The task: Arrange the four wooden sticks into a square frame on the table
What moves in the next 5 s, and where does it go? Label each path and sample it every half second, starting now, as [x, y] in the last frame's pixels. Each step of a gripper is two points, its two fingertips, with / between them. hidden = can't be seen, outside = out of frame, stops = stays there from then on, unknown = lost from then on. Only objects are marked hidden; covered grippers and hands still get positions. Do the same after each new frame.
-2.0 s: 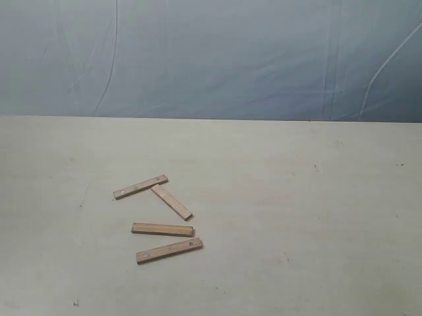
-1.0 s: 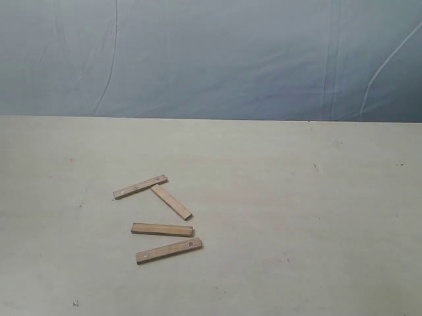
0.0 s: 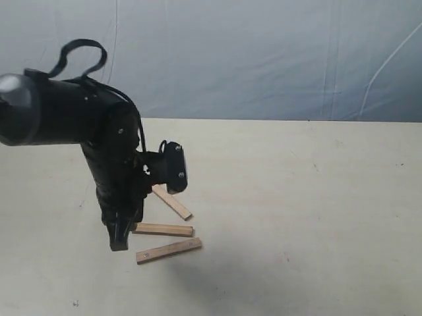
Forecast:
plain tan wooden stick: [162, 230] [162, 230] [162, 228] [131, 170] [112, 184] [121, 203] [129, 209] stops
robot's left gripper: [129, 208]/[128, 231] [156, 215]/[155, 235] [155, 229]/[155, 240] [134, 166]/[141, 175] [108, 193]/[121, 192] [120, 207]/[132, 202] [129, 218]/[140, 212] [112, 201]/[139, 194] [86, 173]/[86, 173] [6, 168]/[7, 168] outside

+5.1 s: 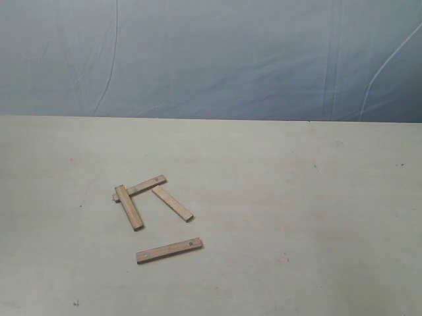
wooden stick with metal dots: [140, 188] [140, 188] [140, 188] [140, 188] [140, 188] [140, 188] [140, 188] [143, 187] [166, 182] [166, 198] [164, 206]
plain pale wooden stick: [173, 203] [173, 203] [173, 203] [173, 203] [173, 203] [173, 203] [171, 192] [167, 192] [190, 190] [191, 211] [188, 220]
plain tan wooden stick: [129, 207] [129, 207] [129, 207] [129, 207] [129, 207] [129, 207] [129, 207] [131, 204] [150, 200] [148, 218] [145, 228]
robot's right gripper: outside [351, 30]/[351, 30] [272, 79]/[272, 79] [207, 150]/[216, 145] [166, 196]/[184, 184] [159, 211]/[176, 198] [164, 193]/[174, 188] [160, 190]/[170, 186] [187, 169]/[199, 167] [184, 214]/[197, 213] [182, 224]/[194, 221]

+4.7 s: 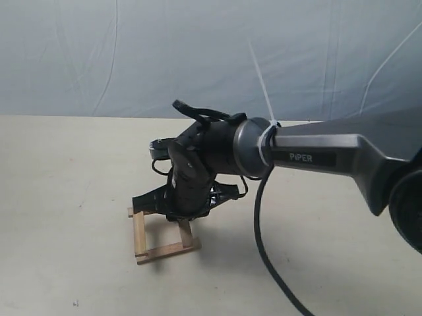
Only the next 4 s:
wooden stick with metal dots: [158, 208] [167, 204] [191, 186] [197, 191] stops
plain pale wooden stick: [183, 224] [190, 218] [211, 199] [216, 204] stops
plain tan wooden stick: [139, 231] [148, 227] [171, 199] [177, 204] [177, 207] stops
wooden stick with metal dots: [169, 251] [173, 240] [190, 216] [196, 221] stops
robot's right gripper: [174, 219]/[187, 217] [182, 225]/[195, 223] [207, 194]/[219, 194] [207, 200]/[220, 201] [234, 179]/[236, 179] [367, 188]/[368, 188] outside outside outside

